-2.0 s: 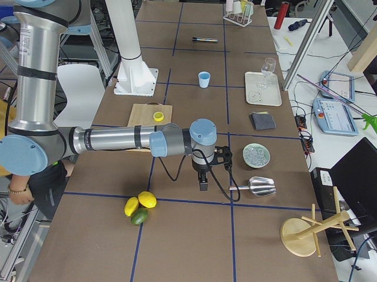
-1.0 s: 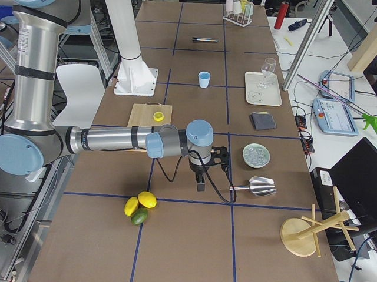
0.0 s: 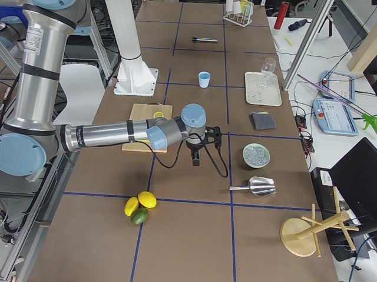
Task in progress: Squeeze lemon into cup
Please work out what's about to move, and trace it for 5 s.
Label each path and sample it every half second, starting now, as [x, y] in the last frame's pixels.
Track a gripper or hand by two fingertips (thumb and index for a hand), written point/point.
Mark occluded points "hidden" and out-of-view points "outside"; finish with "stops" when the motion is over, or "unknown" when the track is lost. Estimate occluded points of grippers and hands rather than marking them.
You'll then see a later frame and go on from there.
yellow lemon slice: [158, 115] hidden [158, 115] [158, 115] [158, 115] [159, 115] [159, 115] [160, 114] [160, 112] [162, 108] [168, 100]
robot's right gripper: [195, 144]/[196, 162] [188, 124]/[187, 141] [177, 111]/[175, 125] [168, 107]/[165, 120] [163, 108]/[159, 119] [159, 110]/[155, 121] [159, 112]/[156, 121] [159, 113]/[156, 120] [159, 111]/[157, 117] [161, 108]/[159, 113] [165, 100]/[163, 105]

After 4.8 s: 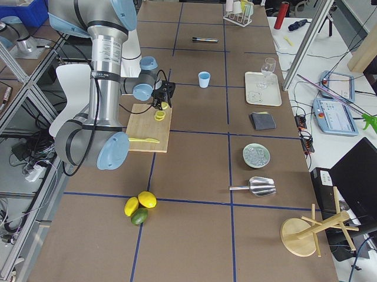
yellow lemon slice: [164, 105] [178, 90] [192, 75] [200, 71] [204, 71] hidden hidden hidden hidden hidden hidden
robot's left gripper: outside outside outside outside outside outside outside outside/[213, 1] [212, 21]/[211, 24] [211, 35]/[210, 40] [212, 37]/[211, 42]
robot's right gripper: [163, 104]/[161, 109] [174, 90]/[172, 94] [191, 74]/[189, 78] [201, 70]/[199, 74] [204, 72]/[202, 75] [206, 71]/[203, 75] [207, 68]/[201, 77] [205, 69]/[199, 79] [198, 88]/[193, 99] [197, 102]/[192, 114] [197, 102]/[192, 114]

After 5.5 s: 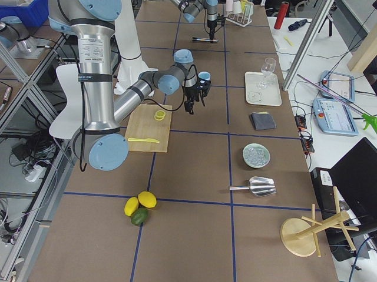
steel muddler with black tip: [205, 40] [205, 40] [206, 38] [207, 37] [204, 42] [204, 41] [205, 44] [205, 50] [206, 56] [208, 57] [210, 59]
hand on the left: outside outside outside outside outside outside [46, 216]/[50, 219] [41, 196]/[46, 202] [37, 177]/[42, 186] outside outside
robot's left gripper: [211, 38]/[210, 43] [211, 39]/[210, 43] [212, 40]/[211, 42] [215, 37]/[214, 38] [212, 43]/[210, 44] [213, 40]/[210, 40] [213, 40]/[210, 40] [207, 45]/[204, 45] [212, 47]/[209, 48] [215, 46]/[212, 48] [216, 50]/[214, 52]
robot's right gripper: [197, 102]/[192, 114] [197, 103]/[191, 114] [197, 103]/[191, 115] [197, 102]/[191, 114] [196, 103]/[191, 115] [196, 106]/[191, 117] [198, 109]/[192, 121] [199, 116]/[193, 128] [198, 121]/[193, 134] stops

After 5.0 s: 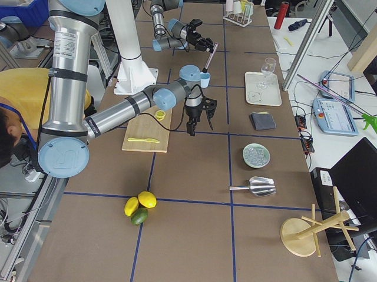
steel muddler with black tip: [210, 59] [210, 63] [210, 67] [210, 70] [209, 71] [209, 70] [213, 58] [216, 46] [222, 36] [228, 28] [222, 27]
robot's left gripper: [216, 50]/[214, 51] [217, 54]/[214, 56] [217, 58]/[214, 60] [216, 62]/[214, 64] [214, 64]/[212, 66] [214, 65]/[211, 67] [215, 55]/[212, 57] [220, 40]/[217, 41] [231, 29]/[229, 31] [236, 26]/[234, 29] [226, 25]/[225, 26]

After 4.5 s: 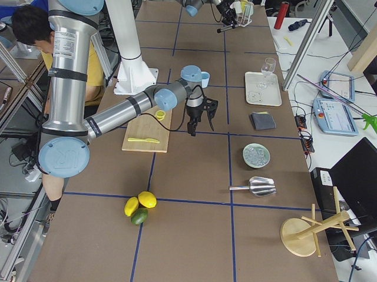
steel muddler with black tip: [229, 28] [221, 27] [213, 27] [210, 31] [208, 36] [207, 40] stops
robot's left gripper: [235, 26]/[233, 28] [225, 25]/[224, 26] [216, 26]/[216, 28] [217, 32]/[218, 34] [215, 37]/[215, 39] [212, 40]/[212, 42] [211, 40]/[211, 44] [211, 35]/[209, 41] [213, 18]/[210, 22] outside/[213, 3] outside
robot's right gripper: [198, 122]/[193, 135] [198, 124]/[193, 137] [198, 129]/[194, 142] [198, 131]/[193, 144] [198, 131]/[193, 144] [198, 131]/[193, 144] [198, 131]/[193, 144] [201, 133]/[196, 147] [206, 161]/[205, 179] [209, 186]/[211, 207] [214, 186]/[216, 208]

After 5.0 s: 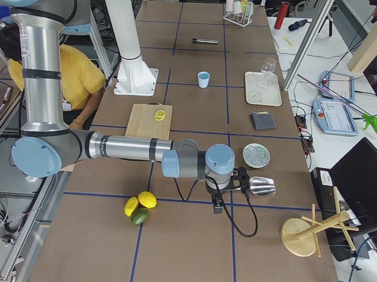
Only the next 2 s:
robot's right gripper: [213, 186]/[216, 208] [215, 184]/[218, 205] [215, 179]/[218, 201] [210, 180]/[213, 201] [208, 180]/[210, 201]

